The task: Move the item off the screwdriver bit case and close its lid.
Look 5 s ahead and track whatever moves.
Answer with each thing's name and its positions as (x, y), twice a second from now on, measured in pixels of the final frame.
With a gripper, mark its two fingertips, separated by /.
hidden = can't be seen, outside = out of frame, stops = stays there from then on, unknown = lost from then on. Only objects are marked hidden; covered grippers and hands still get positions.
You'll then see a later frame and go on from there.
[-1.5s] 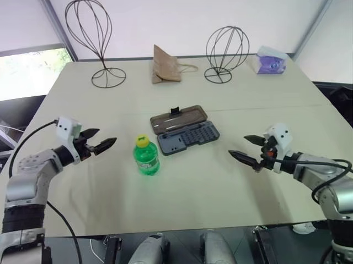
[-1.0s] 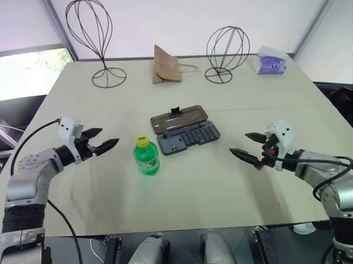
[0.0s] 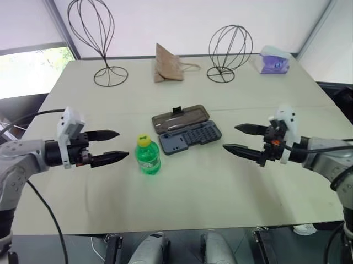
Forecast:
green plastic bottle with yellow cap: (147, 156) (148, 154) (148, 152) (98, 121) (78, 114) (80, 116) (93, 124) (105, 130) stops
left gripper: (120, 134)/(129, 153) (135, 132)/(142, 146) (150, 129)/(155, 139) (89, 99)/(101, 105) (65, 95)/(80, 97) (55, 102)/(79, 107) (58, 104)/(80, 111) (80, 97)/(100, 109) (143, 92)/(157, 105) (159, 114)/(164, 123) (160, 110)/(167, 120)
right gripper: (234, 127)/(222, 145) (233, 128)/(220, 145) (232, 129)/(218, 146) (230, 120)/(217, 137) (230, 121)/(216, 137) (231, 122)/(217, 137) (231, 122)/(218, 137) (235, 120)/(221, 135) (228, 118)/(214, 134) (230, 122)/(213, 137) (239, 127)/(222, 142)

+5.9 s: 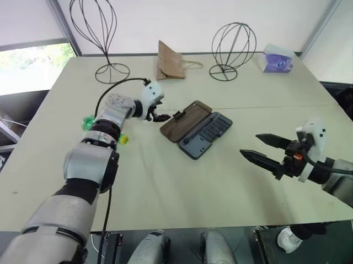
dark screwdriver bit case with hinged lid: (196, 129) (196, 129) (195, 141) (189, 162) (189, 162) (184, 162) (189, 162) (189, 162) (187, 162) (185, 162) (184, 160)
left gripper: (163, 103)/(170, 117) (166, 117)/(171, 126) (167, 124)/(170, 127) (167, 134)/(170, 136) (170, 126)/(170, 143) (159, 110)/(162, 125) (162, 174)/(163, 177) (160, 174)/(161, 177) (161, 175)/(162, 177) (163, 175)/(164, 178) (156, 151)/(157, 153)
right gripper: (255, 135)/(239, 150) (254, 134)/(238, 149) (256, 134)/(240, 150) (258, 133)/(242, 150) (254, 133)/(239, 150) (248, 128)/(234, 145) (228, 113)/(213, 128) (215, 122)/(205, 139) (209, 128)/(203, 138) (203, 134)/(201, 136) (204, 131)/(203, 133)

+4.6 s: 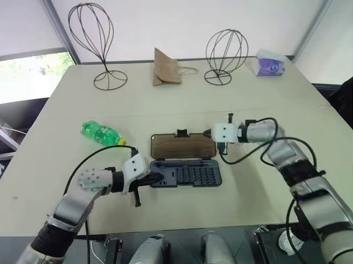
green plastic bottle with yellow cap: (103, 134) (101, 134) (100, 135) (101, 133) (103, 132) (109, 130) (110, 128) (106, 129) (105, 129) (104, 130) (105, 132)
dark screwdriver bit case with hinged lid: (185, 161) (184, 159) (183, 158) (183, 157) (186, 157) (190, 169) (191, 168) (189, 168) stops
left gripper: (163, 175)/(164, 178) (154, 144)/(156, 146) (145, 113)/(147, 115) (152, 133)/(153, 135) (155, 131)/(157, 133) (161, 158)/(161, 161) (174, 124)/(175, 127) (188, 143)/(187, 146) (189, 153)/(188, 155) stops
right gripper: (204, 132)/(203, 134) (204, 130)/(204, 133) (205, 129)/(204, 131) (205, 128)/(205, 131) (222, 122)/(214, 148) (243, 113)/(230, 139) (184, 178)/(186, 185) (182, 181)/(183, 185) (181, 183)/(181, 186) (179, 184)/(179, 187) (182, 185)/(182, 187)

